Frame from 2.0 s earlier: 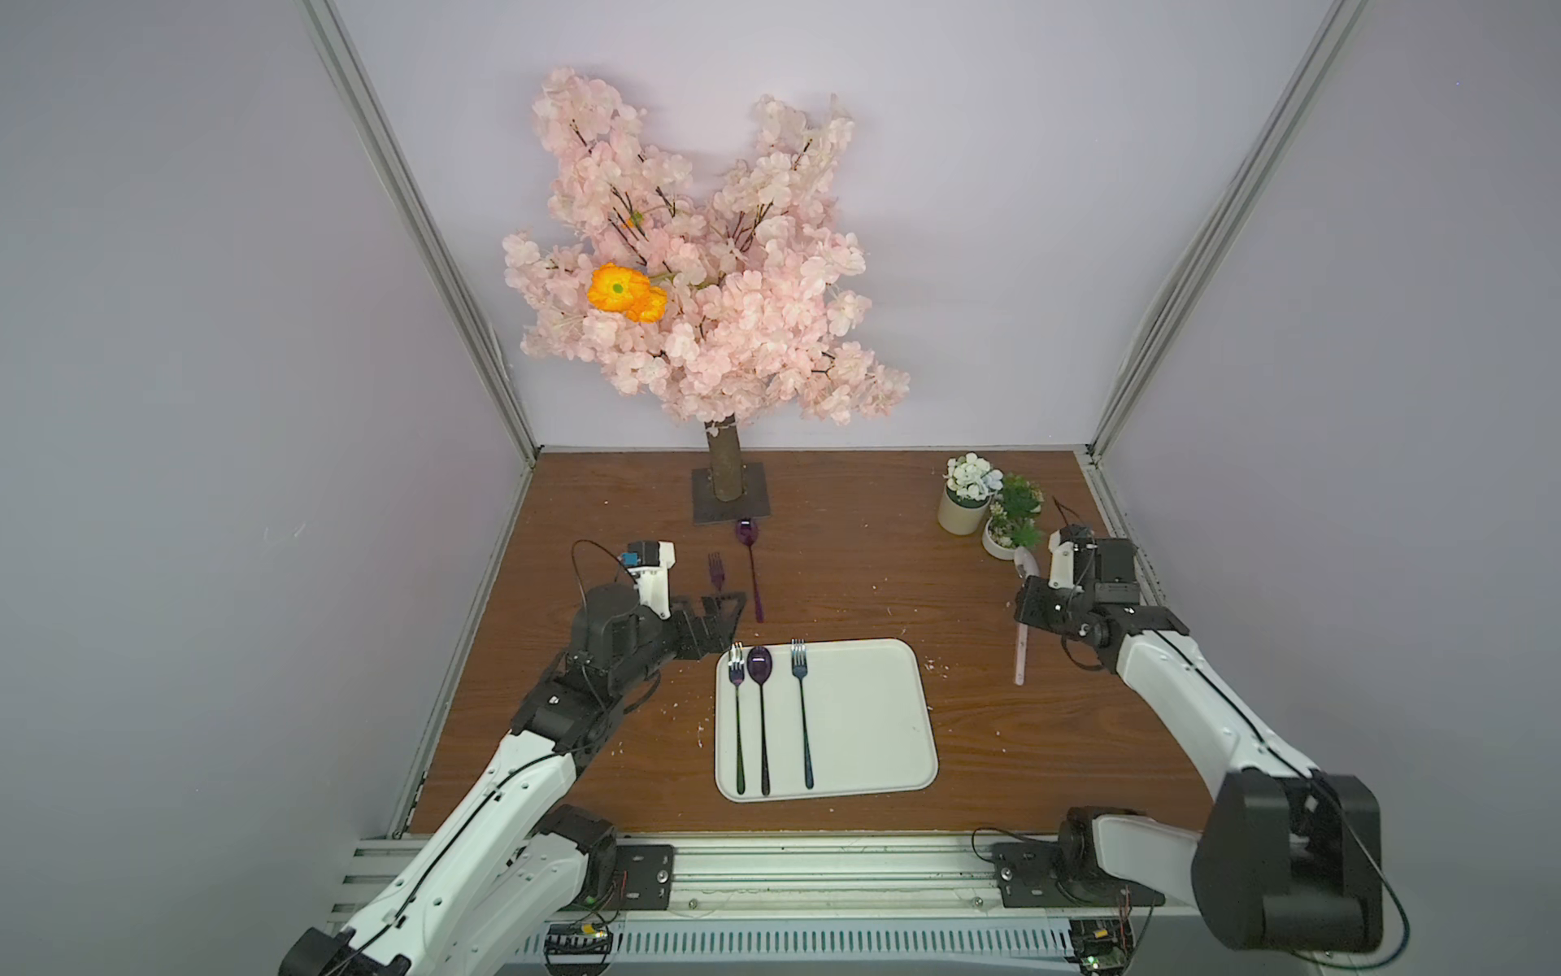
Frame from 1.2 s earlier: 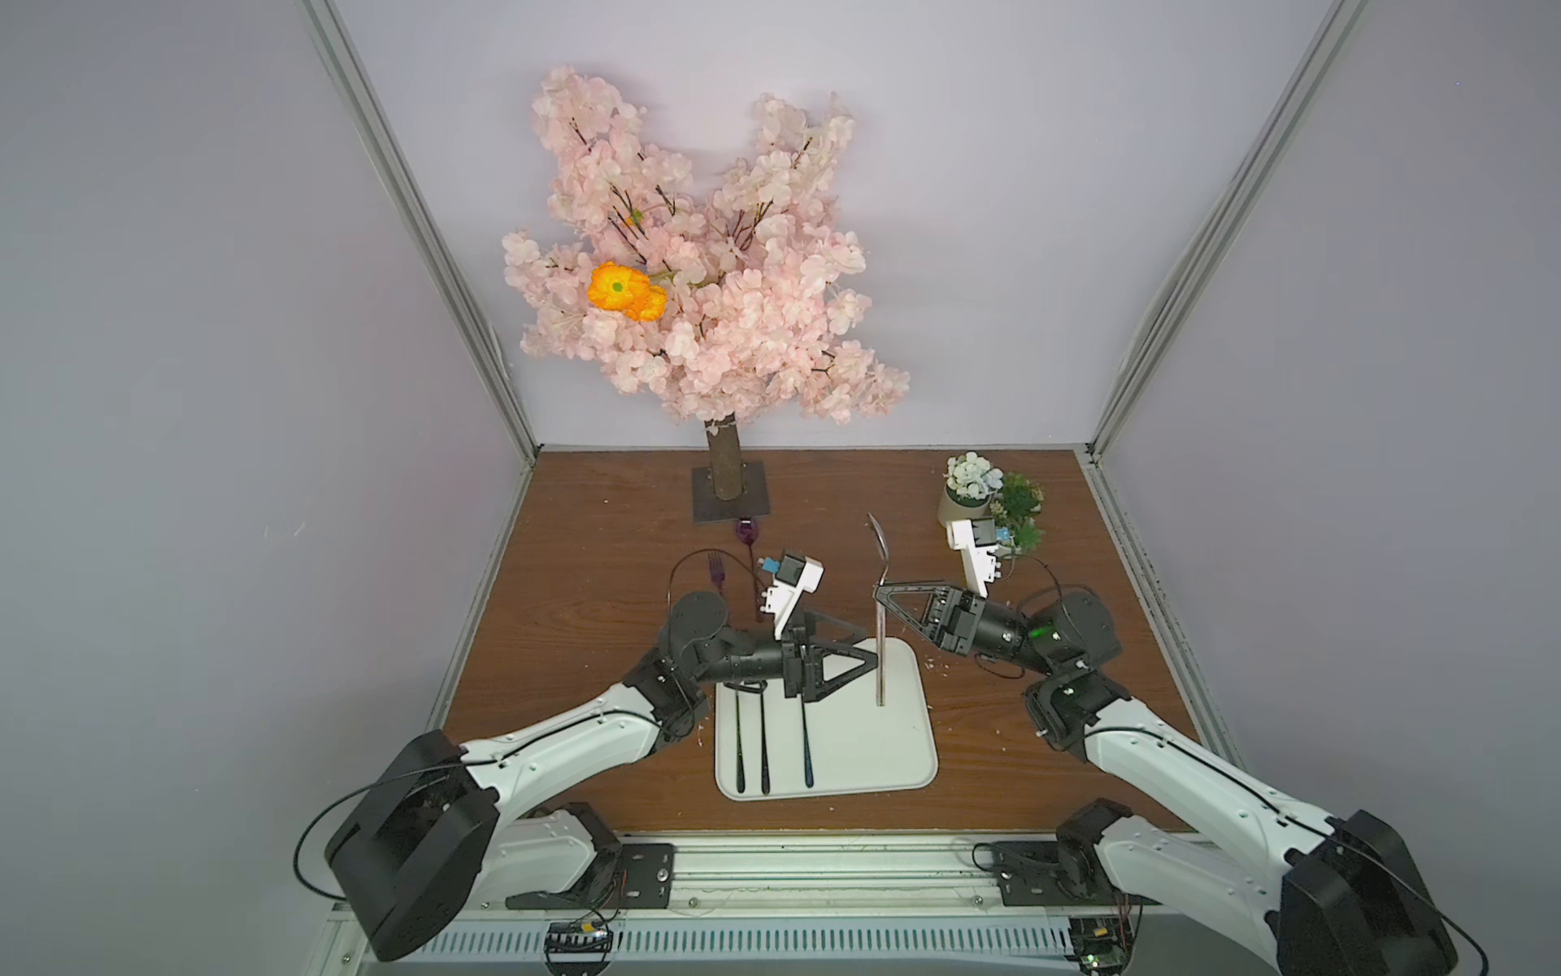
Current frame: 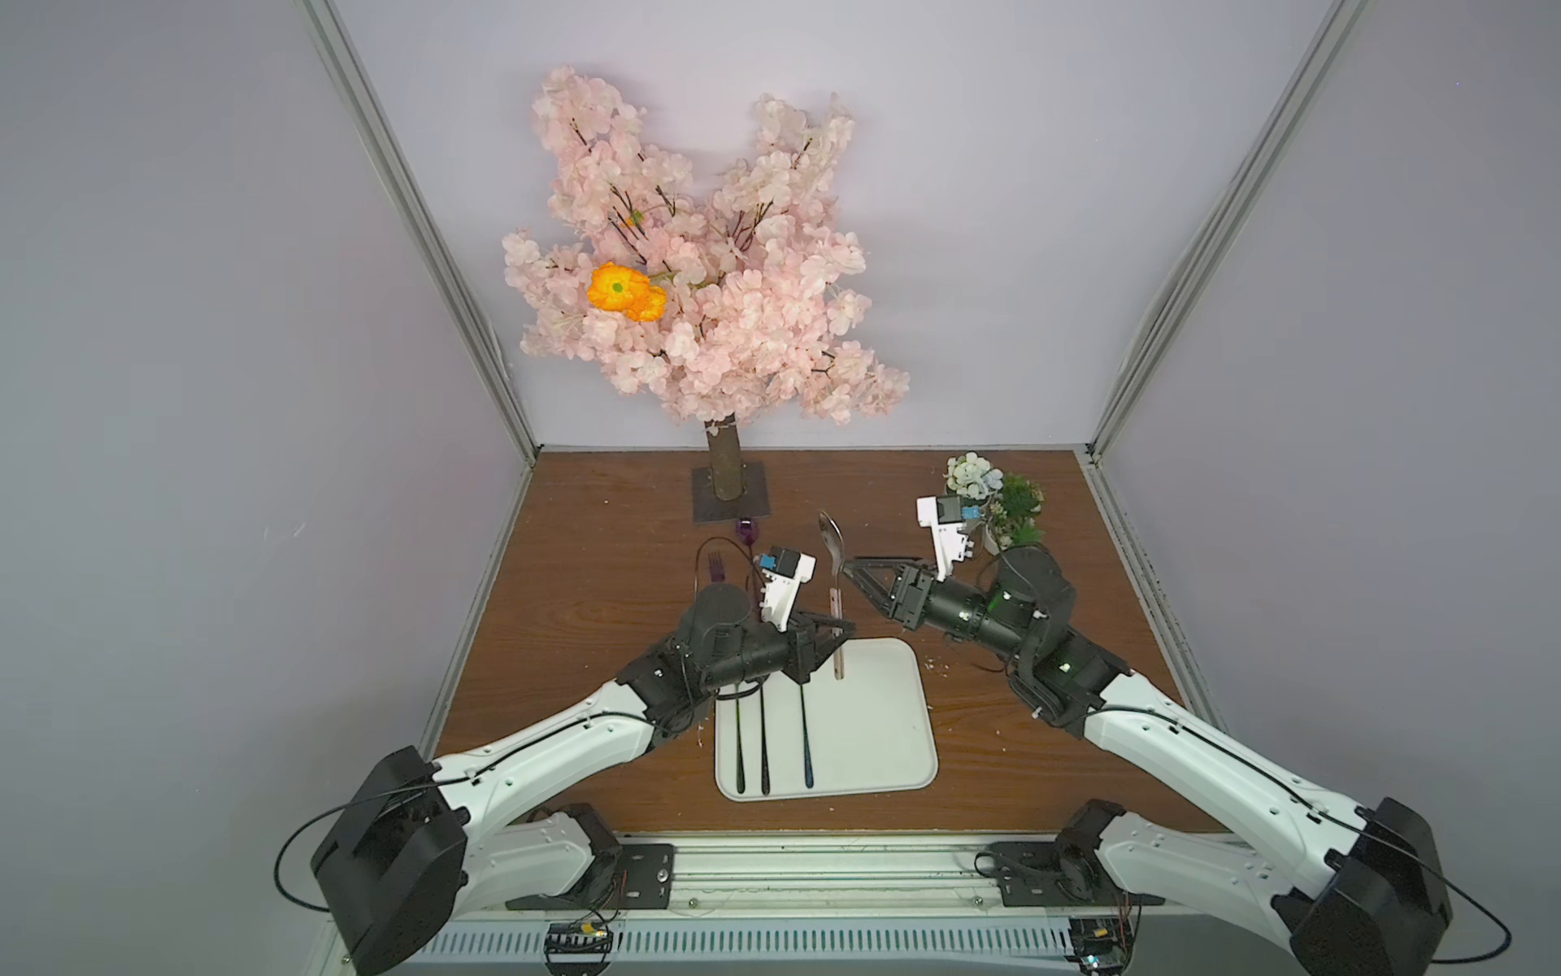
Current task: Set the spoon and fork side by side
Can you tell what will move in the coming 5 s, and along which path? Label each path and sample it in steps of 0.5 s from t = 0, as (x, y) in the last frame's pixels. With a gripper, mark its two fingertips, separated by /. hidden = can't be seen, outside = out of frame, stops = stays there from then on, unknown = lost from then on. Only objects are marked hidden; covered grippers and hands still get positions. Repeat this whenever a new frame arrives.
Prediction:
silver spoon with pink handle: (837, 595) (820, 605) (829, 599) (838, 593) (853, 702) (834, 702) (829, 705) stops
robot's left gripper: (850, 628)/(853, 630) (832, 635)/(837, 636) (831, 635)/(835, 636) (802, 622)/(843, 639) (690, 584)/(751, 590) (681, 587)/(744, 591) (680, 587)/(743, 591) (680, 587)/(743, 591) (680, 587)/(743, 591) (677, 586)/(740, 589) (657, 584)/(722, 584)
robot's right gripper: (844, 567)/(853, 566) (816, 603)/(826, 601) (812, 597)/(817, 596) (823, 591)/(825, 591) (842, 700)/(842, 701) (818, 694)/(819, 694) (821, 703)/(822, 703) (820, 698)/(823, 699) (826, 699)/(832, 701) (825, 680)/(843, 681) (822, 711)/(848, 705)

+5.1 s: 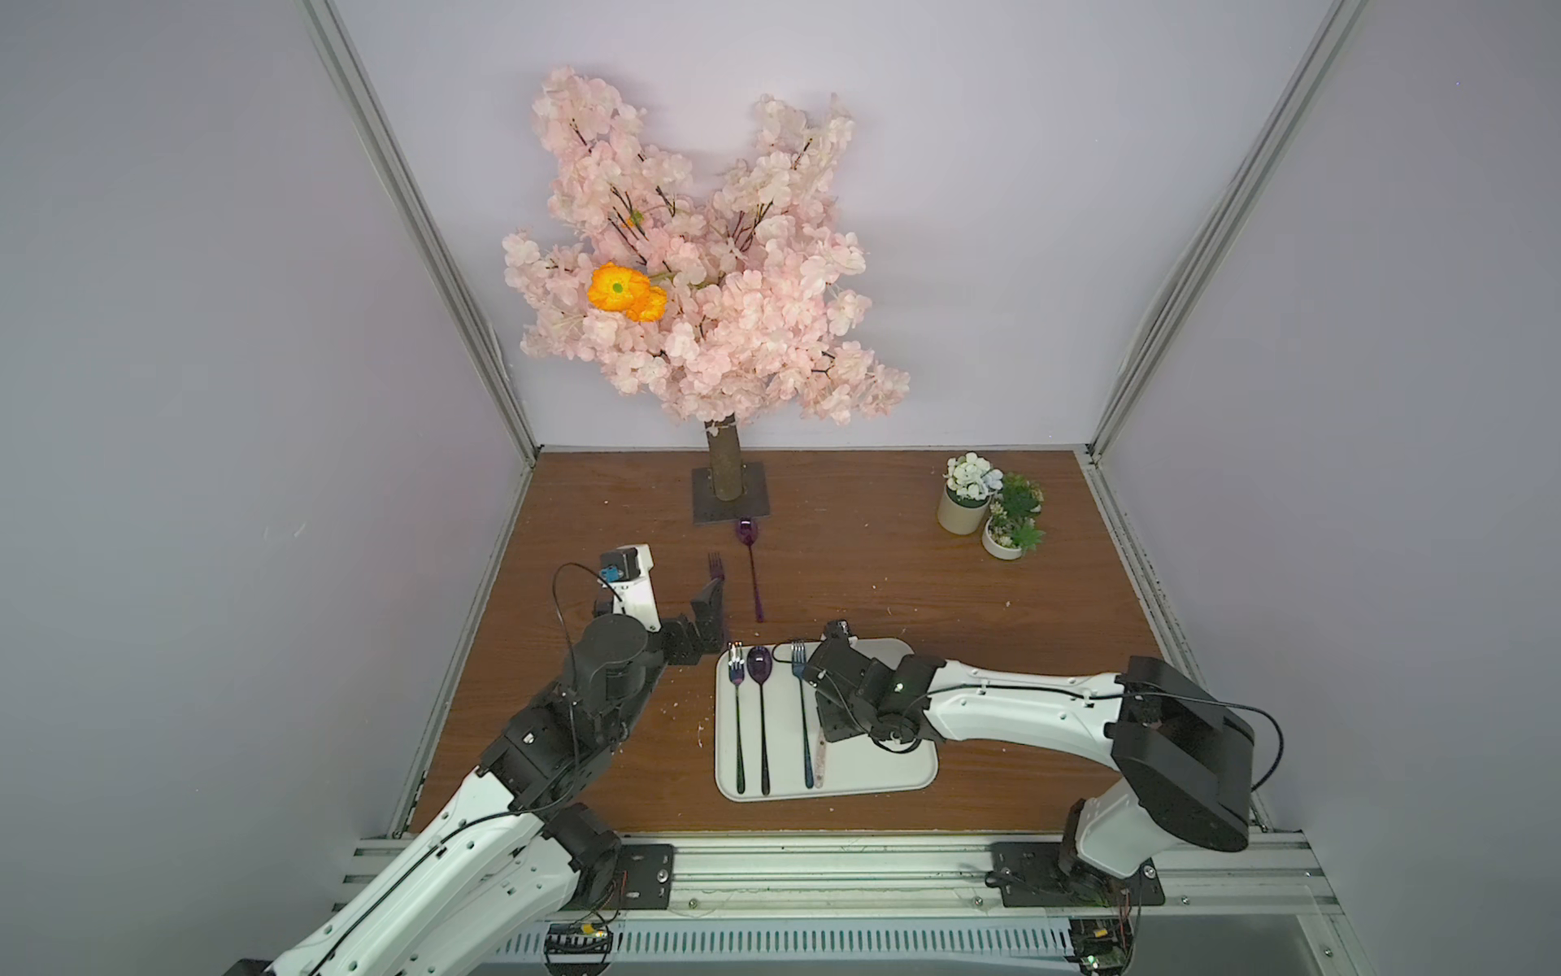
robot's right gripper: (823, 713)/(848, 707) (819, 718)/(839, 713) (820, 720)/(837, 715) (821, 720)/(835, 715) (819, 720)/(832, 715) (817, 716)/(840, 708) (808, 682)/(838, 674) (814, 692)/(836, 686) (821, 690)/(835, 687) (819, 688)/(843, 683) (791, 597)/(815, 592)

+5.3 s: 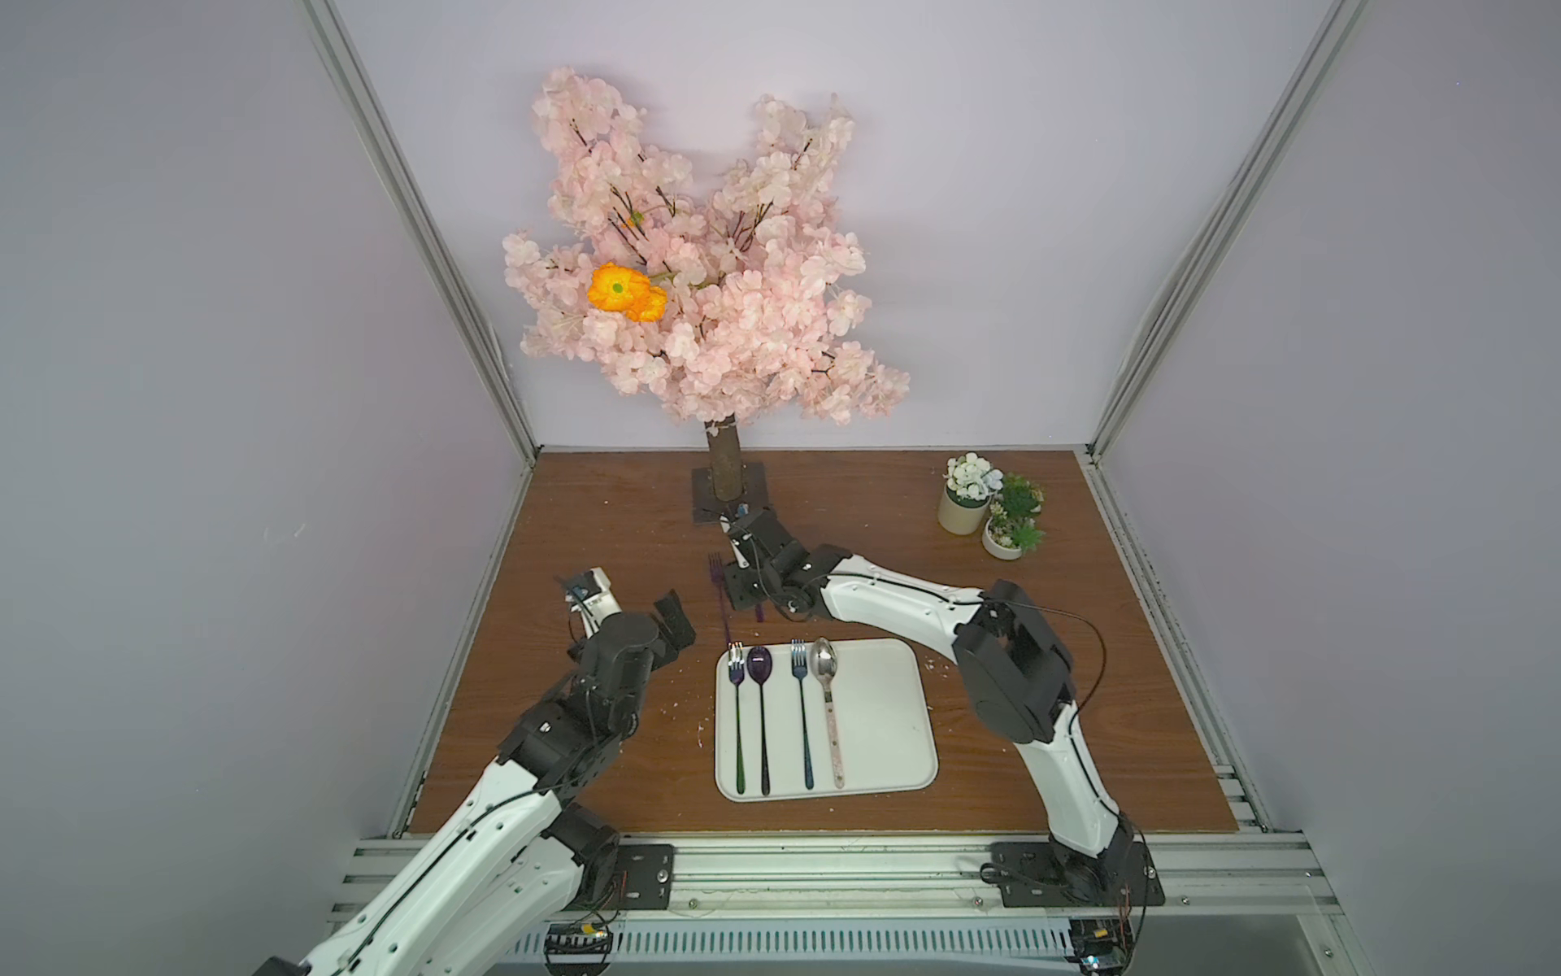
purple fork: (722, 603) (722, 603) (721, 603) (719, 603) (711, 592) (697, 560) (748, 580) (867, 706) stops
robot's left gripper: (613, 624)/(672, 595) (573, 628)/(632, 594) (569, 630)/(628, 595) (569, 631)/(628, 596) (560, 631)/(619, 596) (559, 631)/(618, 596) (568, 629)/(629, 596) (593, 620)/(654, 591) stops
robot's right gripper: (725, 579)/(743, 573) (700, 592)/(716, 586) (704, 594)/(722, 587) (714, 591)/(723, 587) (703, 582)/(703, 582) (670, 530)/(670, 530) (759, 523)/(759, 523) (866, 684)/(866, 684) stops

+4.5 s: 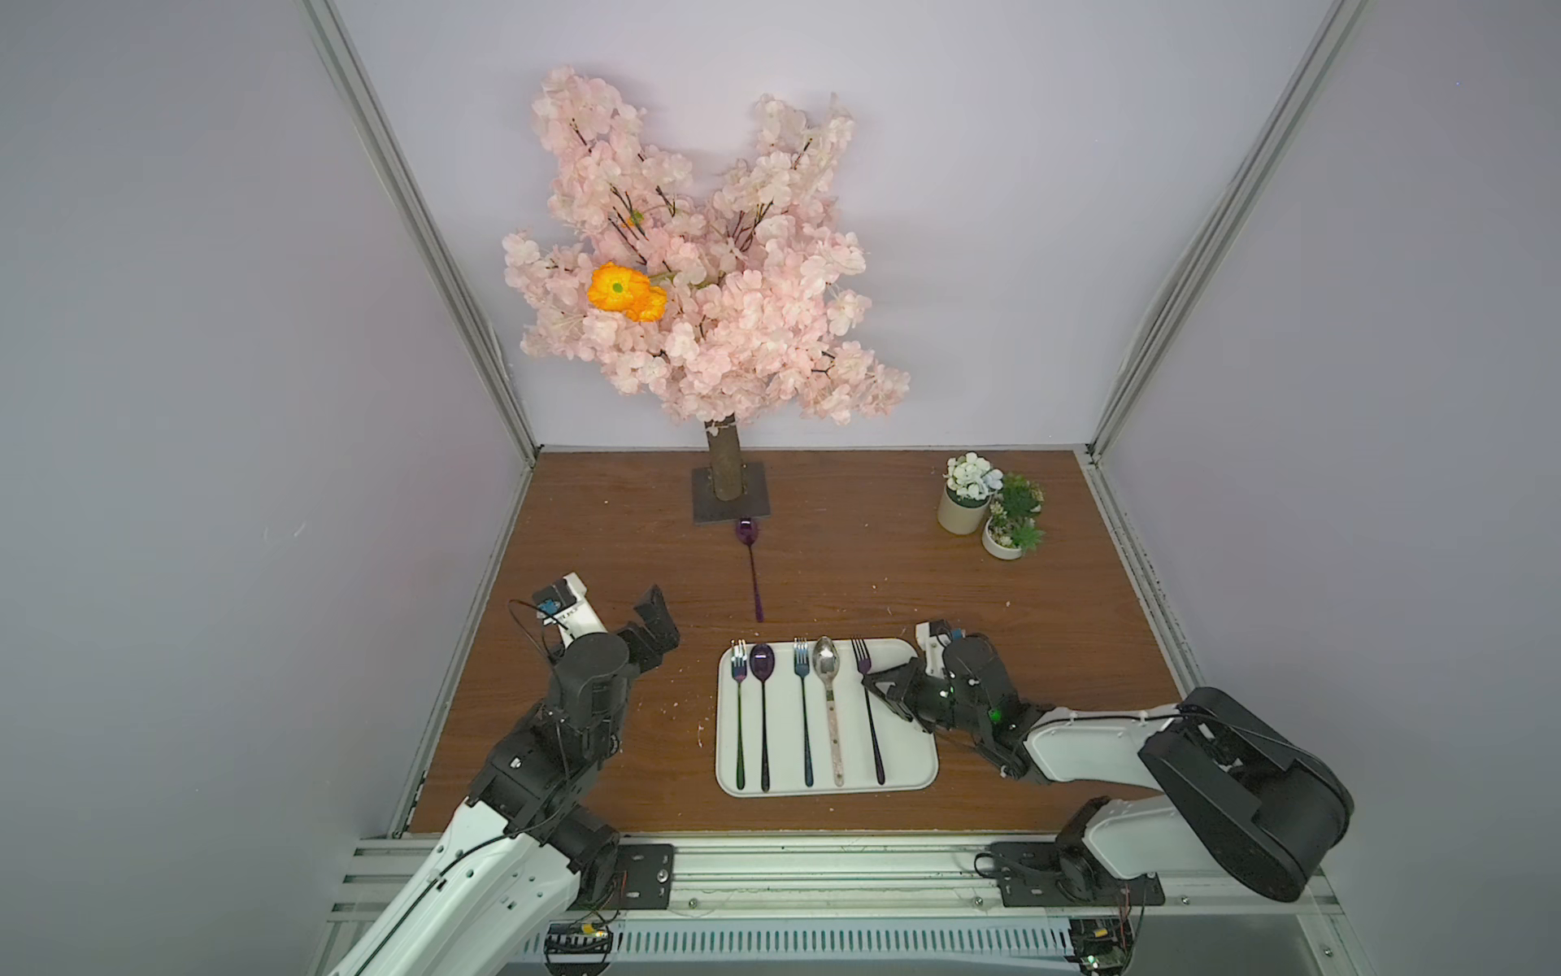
robot's right gripper: (866, 680)/(866, 680) (873, 685)/(873, 685) (879, 687)/(884, 692) (880, 651)/(895, 658) (877, 708)/(891, 710) (871, 703)/(883, 705) (876, 697)/(880, 698) (871, 683)/(891, 685) (764, 584)/(791, 578) (734, 551)/(754, 546) (755, 558)/(764, 556)

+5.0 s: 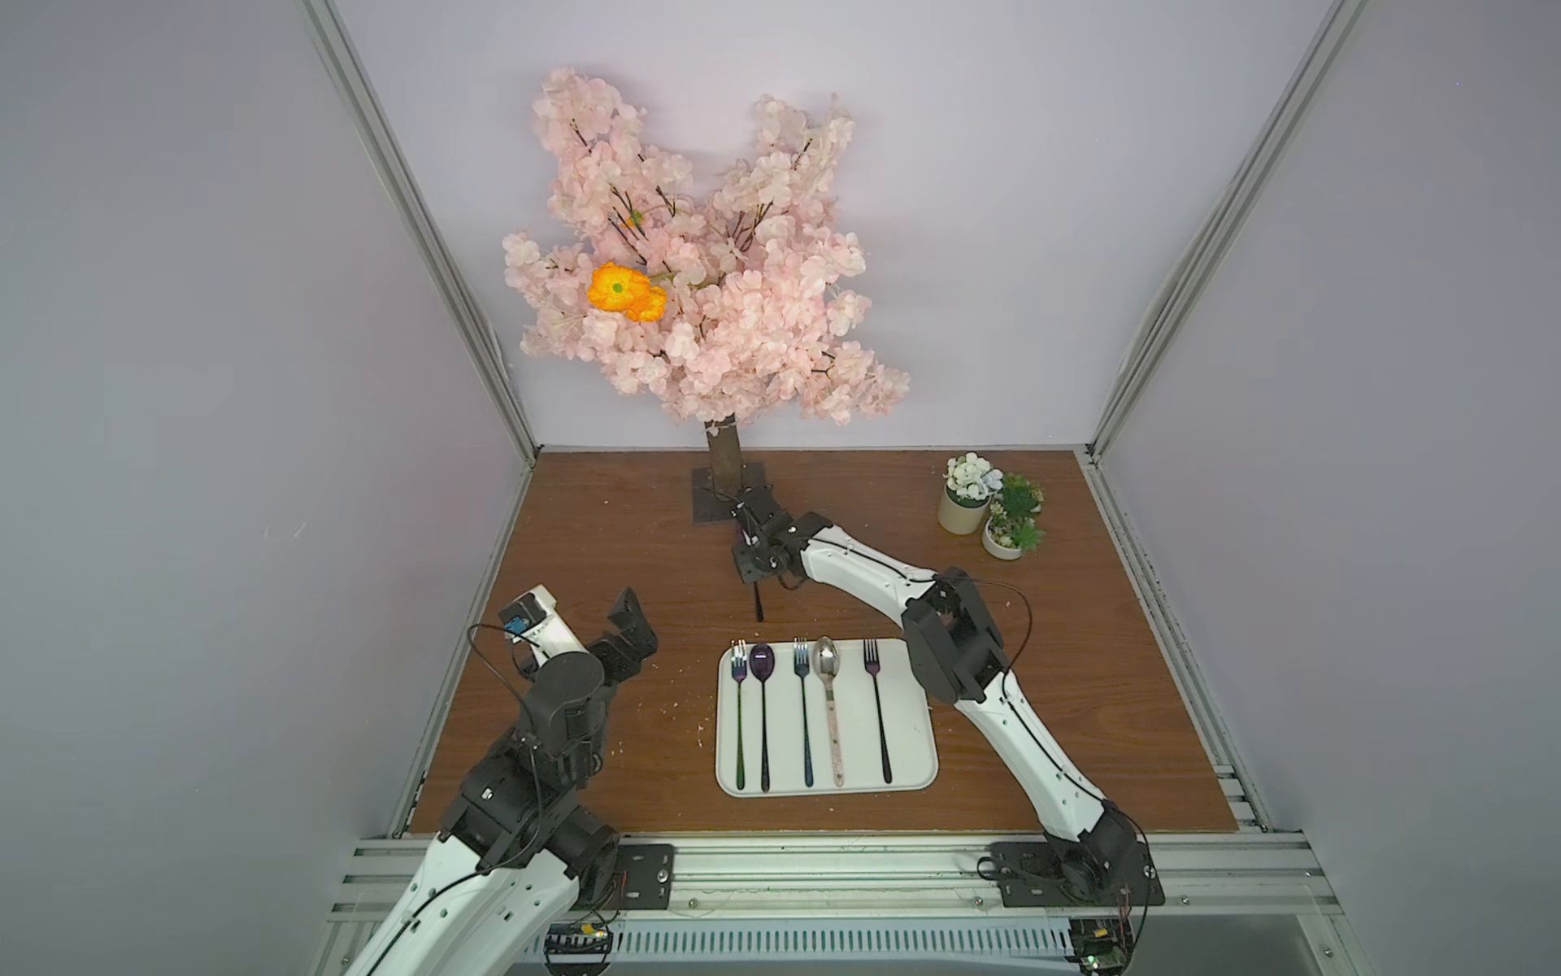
purple spoon: (751, 566) (817, 561) (889, 582) (921, 606) (924, 620) (924, 620) (924, 620) (922, 620) (935, 626) (927, 657) (918, 687)
robot's right gripper: (753, 559)/(762, 556) (815, 541)/(815, 541) (893, 578)/(893, 578) (923, 583)/(923, 583) (943, 616)/(951, 614) (907, 608)/(924, 604) (910, 614)/(927, 609) (916, 612)/(919, 611) (932, 610)/(933, 610) (916, 648)/(916, 648) (902, 694)/(903, 694)

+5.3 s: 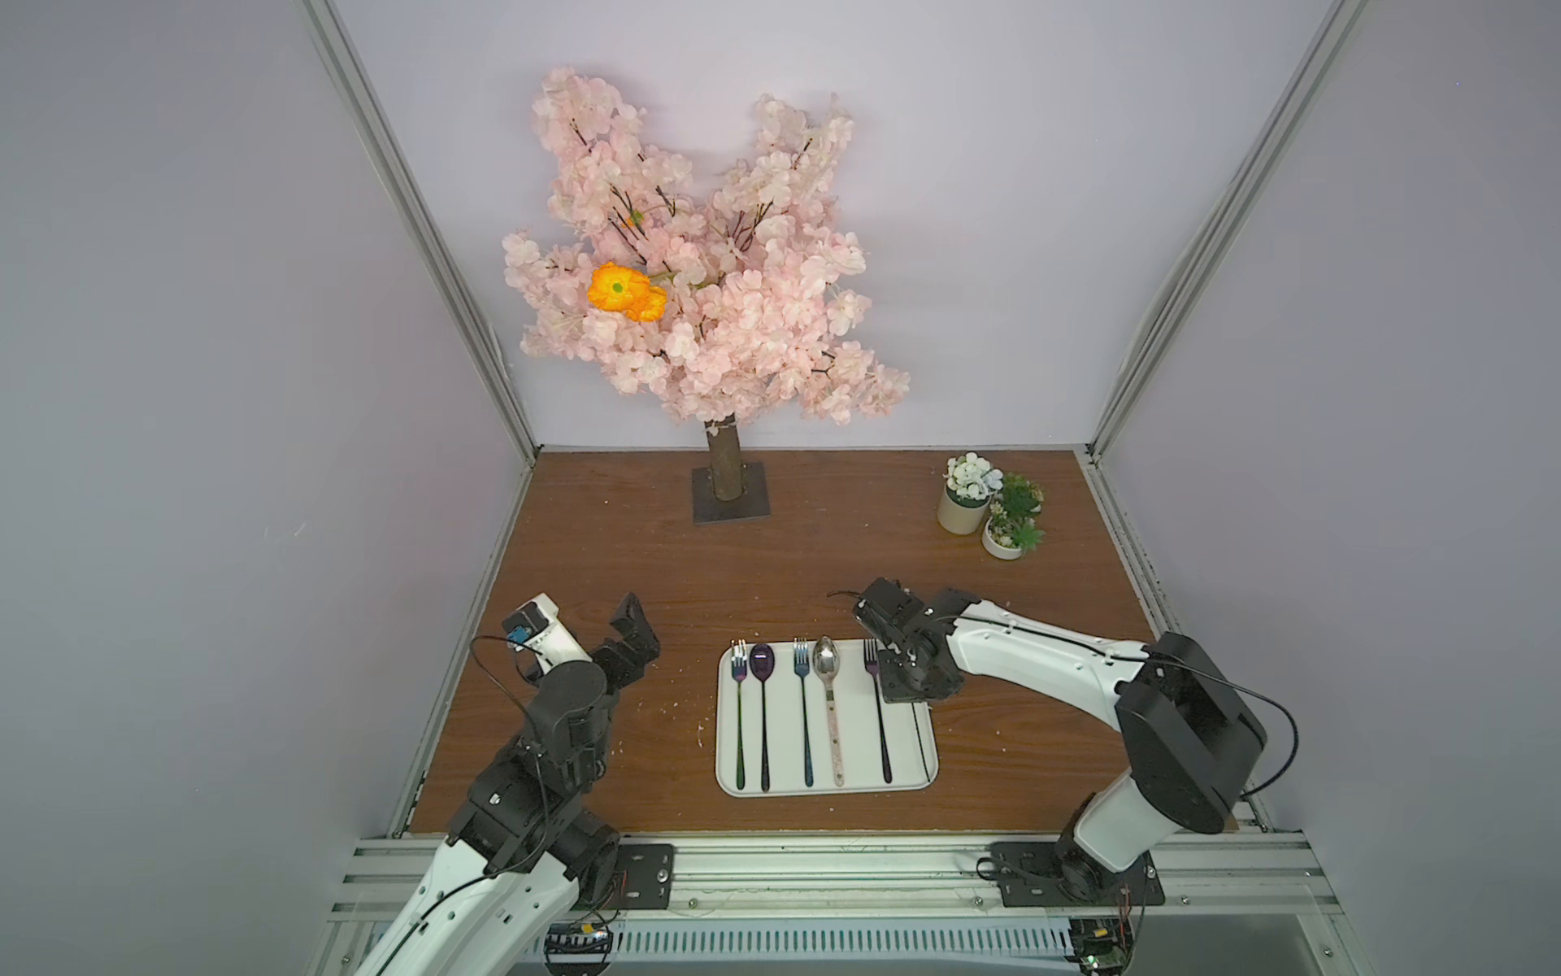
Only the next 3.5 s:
robot's left gripper: (575, 630)/(633, 598) (575, 630)/(633, 599) (575, 630)/(633, 599) (584, 627)/(645, 596) (587, 587)/(652, 564) (559, 602)/(621, 585) (586, 584)/(646, 577) (586, 584)/(646, 577)
robot's right gripper: (910, 690)/(910, 690) (903, 693)/(905, 692) (894, 688)/(903, 688) (887, 615)/(929, 613) (990, 556)/(1054, 560) (1017, 560)/(1084, 564) (1014, 554)/(1082, 555) (992, 577)/(1054, 577)

